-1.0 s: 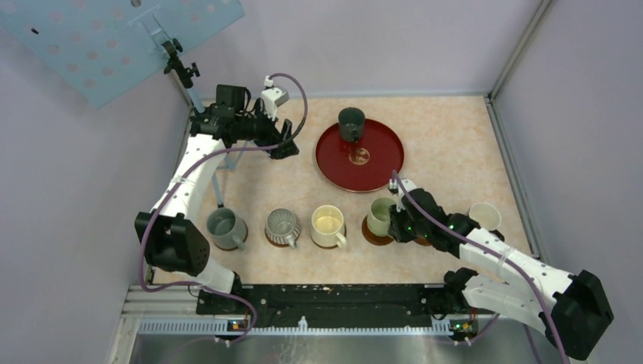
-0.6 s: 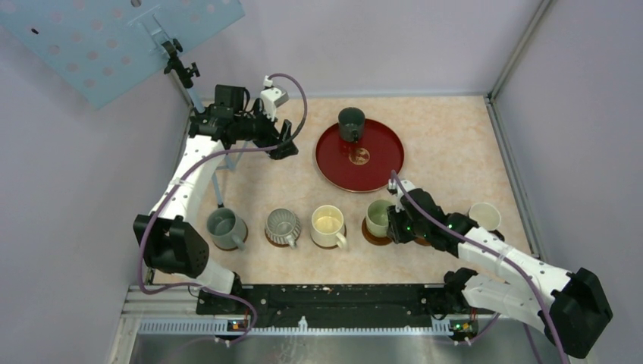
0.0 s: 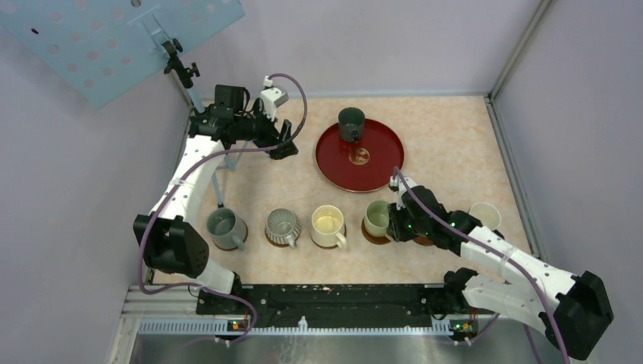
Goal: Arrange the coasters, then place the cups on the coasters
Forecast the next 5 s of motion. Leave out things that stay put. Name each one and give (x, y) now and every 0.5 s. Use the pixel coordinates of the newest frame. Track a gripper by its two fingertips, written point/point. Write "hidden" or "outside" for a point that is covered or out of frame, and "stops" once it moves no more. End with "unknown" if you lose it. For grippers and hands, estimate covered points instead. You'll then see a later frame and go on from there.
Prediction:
dark green mug: (352, 125) (352, 125) (352, 125) (352, 125) (352, 125) (352, 125) (353, 125) (360, 128) (381, 142) (396, 163) (419, 193)
robot's left gripper: (280, 135)/(297, 150) (280, 135)/(297, 150) (280, 136)/(297, 151) (279, 133)/(297, 148) (272, 131)/(291, 145) stops
robot's right gripper: (388, 230)/(392, 229) (389, 233)/(395, 231) (377, 213)/(400, 202) (362, 139)/(385, 129) (348, 136)/(366, 128) (347, 139)/(360, 135) (354, 138)/(361, 136) (366, 143)/(369, 142) (386, 158)/(389, 156) (406, 171)/(409, 170) (443, 211)/(445, 209)

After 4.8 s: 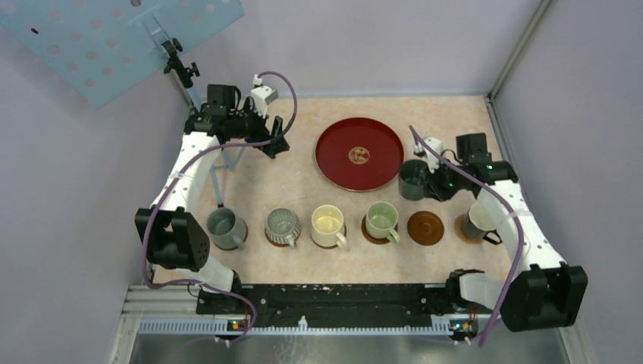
dark green mug: (414, 180) (426, 213) (426, 215) (427, 217) stops
robot's left gripper: (270, 134)/(289, 147) (272, 135)/(289, 148) (272, 136)/(289, 149) (272, 136)/(290, 149) (272, 136)/(290, 149) (272, 136)/(290, 150) (273, 137)/(290, 150) (273, 137)/(290, 151) (273, 139)/(290, 152) (270, 121)/(288, 132) (278, 146)/(297, 161)
robot's right gripper: (428, 193)/(430, 191) (441, 224)/(443, 222) (441, 228)/(443, 226) (440, 234)/(446, 227) (440, 235)/(449, 221) (452, 216)/(458, 208) (450, 228)/(459, 217) (448, 232)/(456, 221) (449, 217)/(457, 206) (437, 163)/(453, 150) (407, 155)/(426, 144)

